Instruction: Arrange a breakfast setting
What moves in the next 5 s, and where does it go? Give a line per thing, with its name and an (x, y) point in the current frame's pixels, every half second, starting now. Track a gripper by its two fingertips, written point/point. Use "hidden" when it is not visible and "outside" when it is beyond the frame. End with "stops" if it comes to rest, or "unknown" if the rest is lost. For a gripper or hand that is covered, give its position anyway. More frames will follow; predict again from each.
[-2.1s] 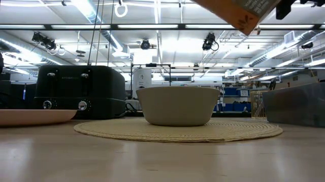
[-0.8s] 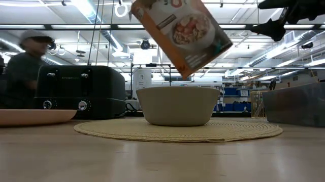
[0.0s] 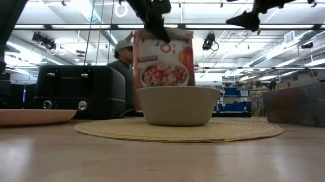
orange cereal box: (165, 71) (164, 78) (166, 78) stops
pink plate: (28, 117) (28, 117) (28, 117) (28, 117) (28, 117) (28, 117) (28, 117) (28, 117) (42, 113) (60, 109) (77, 104)
robot's left gripper: (168, 38)/(168, 38) (168, 51)/(168, 50) (172, 51)/(173, 50) (172, 24)/(175, 20) outside outside (39, 90)/(36, 87) (32, 121)/(31, 124) (15, 121)/(14, 121) outside outside
robot's right gripper: (224, 1)/(224, 23) outside/(213, 21) (208, 0)/(210, 21) (209, 12)/(212, 30) (222, 15)/(224, 32) outside/(223, 24) outside/(231, 20) outside outside outside outside

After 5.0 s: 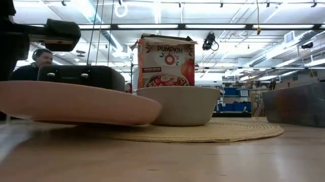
pink plate: (77, 104) (74, 105) (58, 127) stops
red apple: hidden hidden hidden hidden hidden hidden hidden hidden (266, 52) (211, 26) (139, 8)
robot's left gripper: outside outside outside (51, 35)/(12, 21) outside outside outside outside outside outside outside
robot's right gripper: outside outside/(235, 9) (251, 34)/(273, 38) (281, 73)/(300, 72) (297, 72)/(307, 72) (296, 80)/(305, 81) (283, 86)/(290, 87) (290, 91)/(291, 91) (277, 51)/(278, 51) (224, 10)/(224, 10) outside

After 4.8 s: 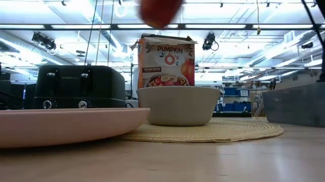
red apple: (160, 6) (107, 11) (121, 52) (135, 93) (137, 103) stops
robot's left gripper: outside outside outside outside outside outside outside outside outside outside (86, 36)/(99, 29)
robot's right gripper: outside outside (138, 48)/(138, 49) (137, 78)/(138, 78) (143, 91)/(143, 91) (139, 90)/(140, 90) (142, 87)/(142, 87) (141, 91)/(142, 91) (137, 84)/(140, 85) (140, 24)/(146, 30) outside

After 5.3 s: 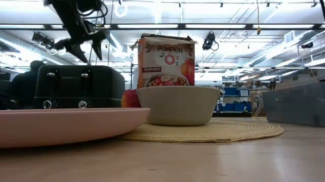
brown bagel: hidden hidden hidden (97, 52) (86, 2) (72, 22) (67, 67) (61, 89) (49, 104) (43, 113) (43, 113)
robot's left gripper: (87, 60)/(100, 57) (92, 75)/(105, 74) (95, 75)/(101, 74) (98, 51)/(101, 50) outside outside (55, 53)/(40, 57) (50, 72)/(33, 77) (46, 70)/(12, 77) outside outside
robot's right gripper: outside outside outside outside outside outside outside outside outside outside (240, 51)/(256, 52)

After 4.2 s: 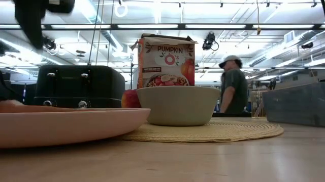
metal spoon with grey handle: (265, 98) (265, 98) (265, 98) (265, 98) (266, 98) (266, 98) (266, 96) (261, 81) (248, 45) hidden hidden
robot's left gripper: (39, 66)/(1, 72) outside outside outside outside outside outside outside outside outside outside
robot's right gripper: outside (212, 6)/(225, 13) (254, 68)/(269, 67) (262, 83)/(273, 83) (268, 89)/(274, 89) (272, 87)/(279, 86) (272, 87)/(274, 87) (272, 76)/(273, 76) (238, 29)/(238, 29) outside outside

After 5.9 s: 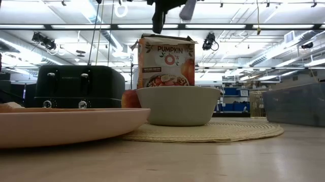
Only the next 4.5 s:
metal spoon with grey handle: (189, 5) (185, 10) (178, 9) (178, 3) (180, 3) (181, 4) (209, 46) (237, 89) (247, 112) (241, 116)
robot's right gripper: outside outside outside/(194, 10) (170, 3)/(177, 8) (171, 9)/(173, 11) (173, 3)/(175, 6) (233, 27)/(238, 31) (251, 98)/(257, 101) (249, 126)/(255, 128) (238, 124)/(246, 125)

